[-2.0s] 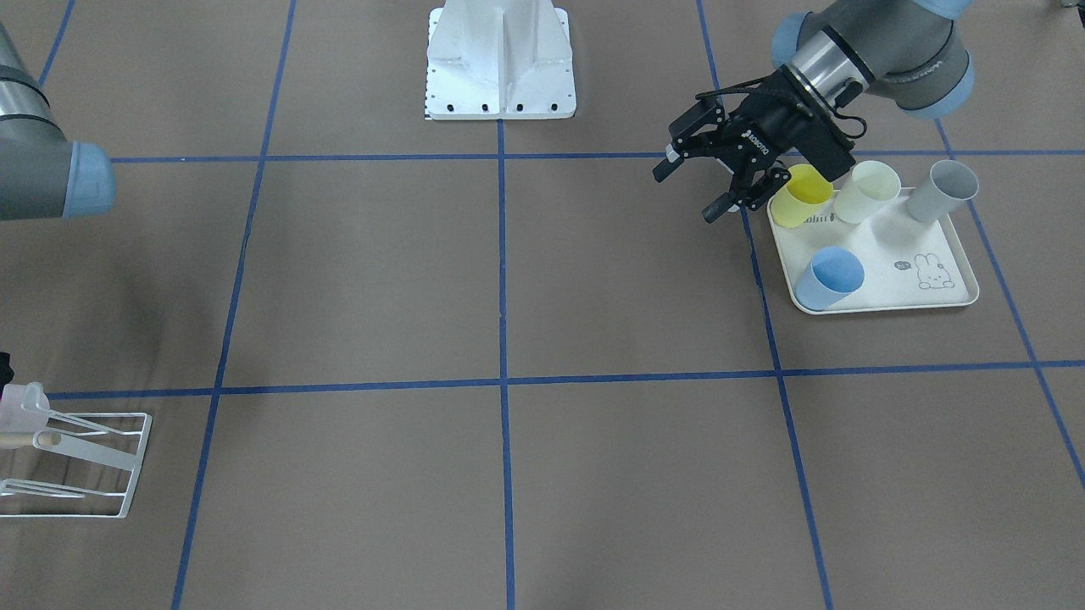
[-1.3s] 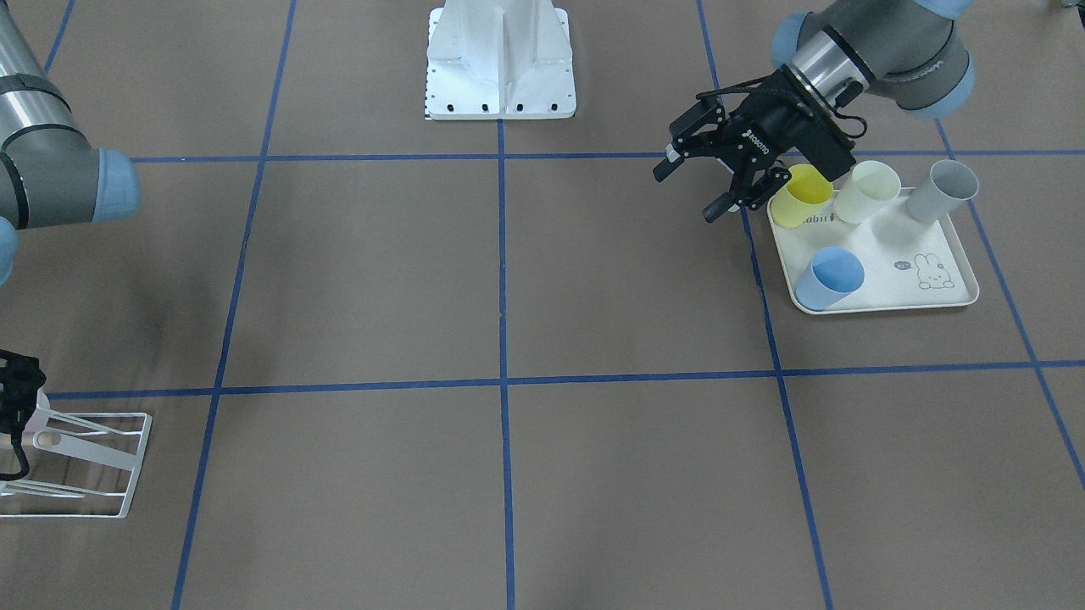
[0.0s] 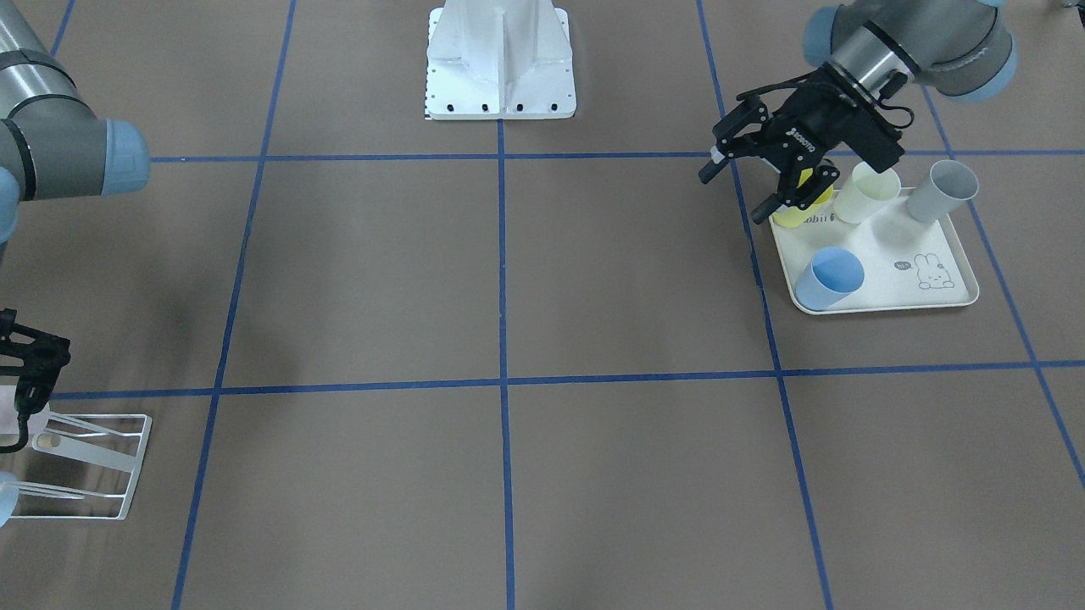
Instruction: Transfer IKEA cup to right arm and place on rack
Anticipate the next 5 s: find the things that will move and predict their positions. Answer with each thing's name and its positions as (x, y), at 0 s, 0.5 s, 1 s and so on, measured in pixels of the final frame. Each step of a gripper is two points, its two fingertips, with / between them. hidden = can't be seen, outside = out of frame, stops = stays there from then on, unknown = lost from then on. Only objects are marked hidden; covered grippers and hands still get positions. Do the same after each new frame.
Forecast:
cream white cup: (866, 191) (866, 191) (866, 191) (866, 191) (866, 191) (866, 191) (867, 190) (867, 189) (869, 186) (884, 168) (770, 115)
robot's left gripper: (753, 219)/(705, 181) (866, 245)/(806, 213) (924, 254)/(859, 230) (943, 256)/(881, 236) (969, 217)/(909, 196) (929, 203)/(874, 180) (911, 202)/(869, 184) (889, 197)/(884, 195) (902, 195)/(901, 194) (922, 175)/(921, 175) (833, 136)/(833, 135)
robot's right gripper: outside (11, 389)/outside (147, 332)/(71, 379) (226, 291)/(160, 338) (232, 286)/(167, 332) (232, 287)/(167, 333) (229, 287)/(164, 333) (230, 287)/(165, 333) (235, 285)/(172, 331) (278, 269)/(222, 316) (360, 229)/(313, 279)

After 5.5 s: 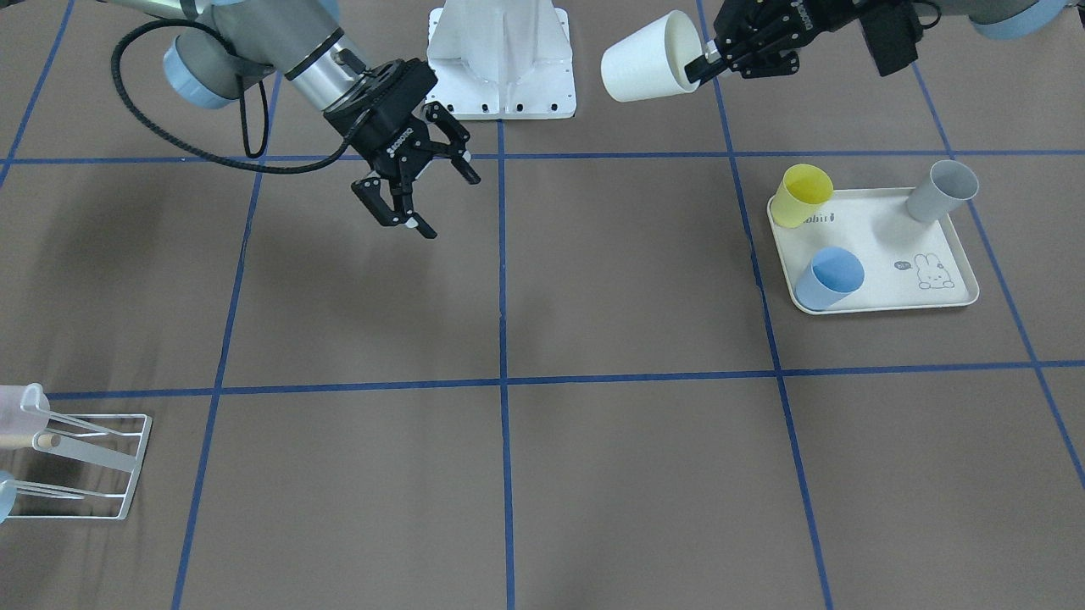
cream white cup: (651, 59) (618, 74) (584, 89) (551, 104) (547, 109) (547, 113) (546, 118) (545, 122) (542, 127) (521, 148) (499, 169)
robot's left gripper: (689, 79)/(689, 78) (604, 87)/(603, 86) (592, 107)/(591, 107) (586, 122)/(585, 122) (584, 133)/(583, 132) (582, 134)/(581, 133) (582, 134)/(581, 133) (582, 133)/(581, 133) (585, 133)/(577, 126) (623, 149)/(588, 115) (716, 192)/(673, 153)
robot's right gripper: (471, 184)/(431, 234) (526, 146)/(491, 194) (539, 122)/(508, 173) (544, 114)/(514, 164) (546, 110)/(516, 160) (546, 109)/(516, 159) (547, 104)/(519, 152) (547, 111)/(524, 149) (541, 118)/(518, 156) (534, 127)/(511, 163) (489, 165)/(458, 197)

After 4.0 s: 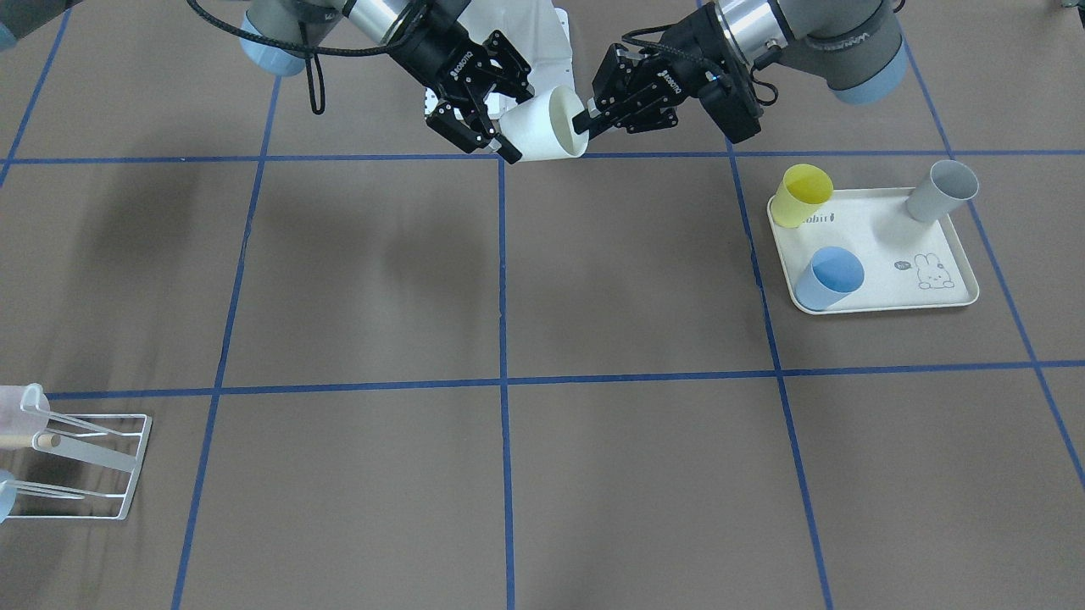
cream white cup: (544, 125) (523, 146) (502, 167) (410, 212) (242, 283) (164, 308) (87, 333) (27, 356) (25, 369) (23, 380) (27, 388)
robot's left gripper: (583, 133)/(578, 128) (618, 147)/(584, 115) (706, 187)/(663, 148) (801, 226)/(751, 188) (815, 225)/(764, 187) (816, 222)/(765, 184) stops
robot's right gripper: (542, 117)/(519, 155) (535, 126)/(512, 162) (496, 160)/(467, 193) (393, 220)/(351, 247) (237, 259)/(193, 286) (43, 257)/(4, 291) outside outside outside outside outside

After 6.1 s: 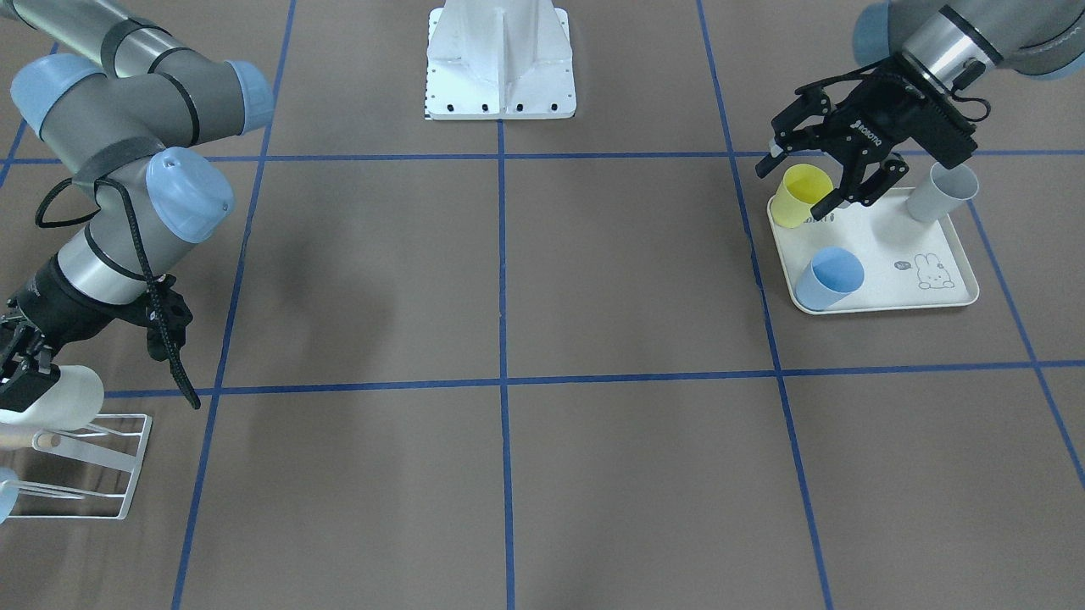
blue cup: (829, 278) (829, 278) (829, 278) (829, 278) (829, 278) (829, 278) (829, 278) (828, 276) (826, 273) (806, 258) (734, 204)
robot's left gripper: (812, 213)/(761, 174) (823, 211)/(772, 173) (883, 223)/(827, 193) (922, 256)/(861, 238) (901, 279)/(840, 264) (894, 286)/(838, 273) (869, 285)/(843, 279) (869, 286)/(846, 281) (857, 283)/(856, 283) (857, 273)/(856, 272) (812, 243)/(811, 242)
robot's right gripper: outside (6, 350)/outside (76, 328)/(39, 382) (169, 286)/(112, 327) (251, 262)/(183, 299) (263, 258)/(193, 295) (264, 257)/(195, 294) (264, 258)/(195, 294) (267, 258)/(199, 294) (283, 258)/(216, 295) (358, 258)/(301, 297)

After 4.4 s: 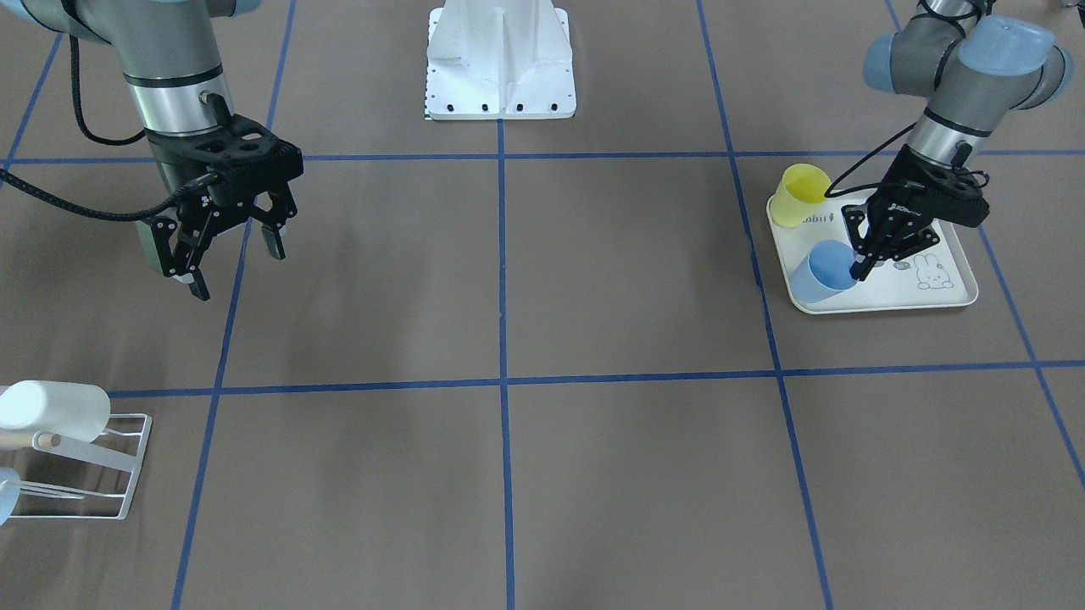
blue cup: (824, 271) (752, 218) (681, 164) (609, 111) (568, 99) (535, 96) (525, 108) (518, 123) (516, 127) (504, 139) (461, 181)
robot's left gripper: (856, 277)/(855, 277) (835, 253)/(834, 253) (732, 194)/(731, 194) (648, 132)/(647, 131) (589, 117)/(588, 116) (572, 117)/(571, 117) (560, 129)/(559, 129) (551, 143)/(551, 143) (550, 148)/(550, 148) (555, 150)/(544, 140) (590, 169)/(551, 130)
robot's right gripper: (275, 258)/(207, 294) (333, 262)/(271, 300) (428, 233)/(383, 277) (487, 168)/(459, 218) (505, 129)/(482, 182) (512, 113)/(491, 167) (514, 110)/(493, 164) (515, 108)/(493, 162) (516, 109)/(496, 160) (513, 122)/(497, 161) (495, 134)/(478, 173)

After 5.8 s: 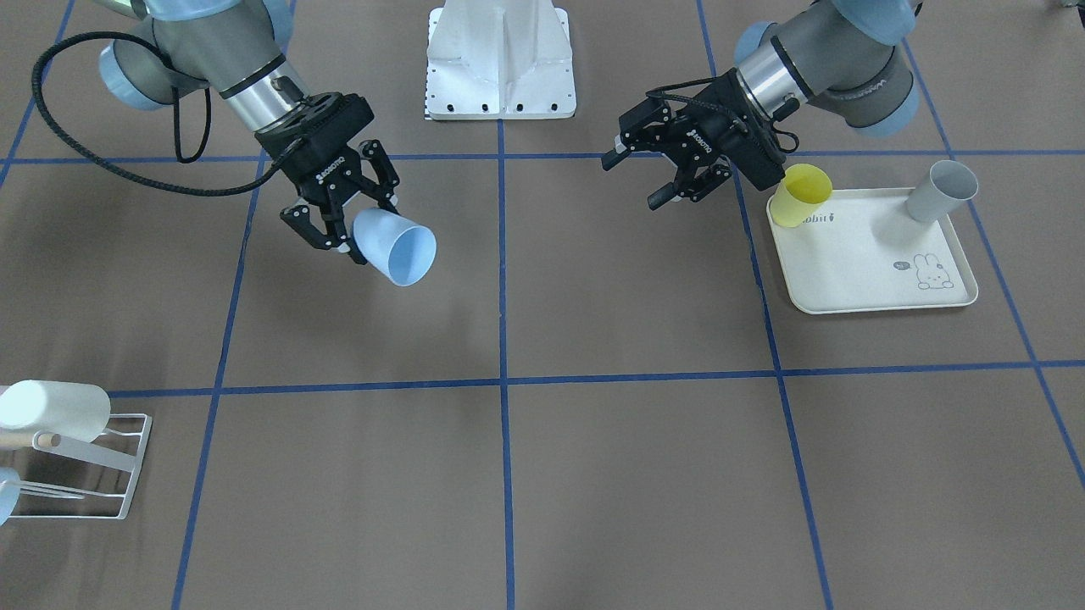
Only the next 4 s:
blue cup: (393, 246) (220, 305) hidden hidden hidden hidden hidden hidden (34, 503)
robot's right gripper: (372, 238)/(337, 271) (200, 291)/(153, 327) (3, 346)/outside outside outside outside outside outside outside

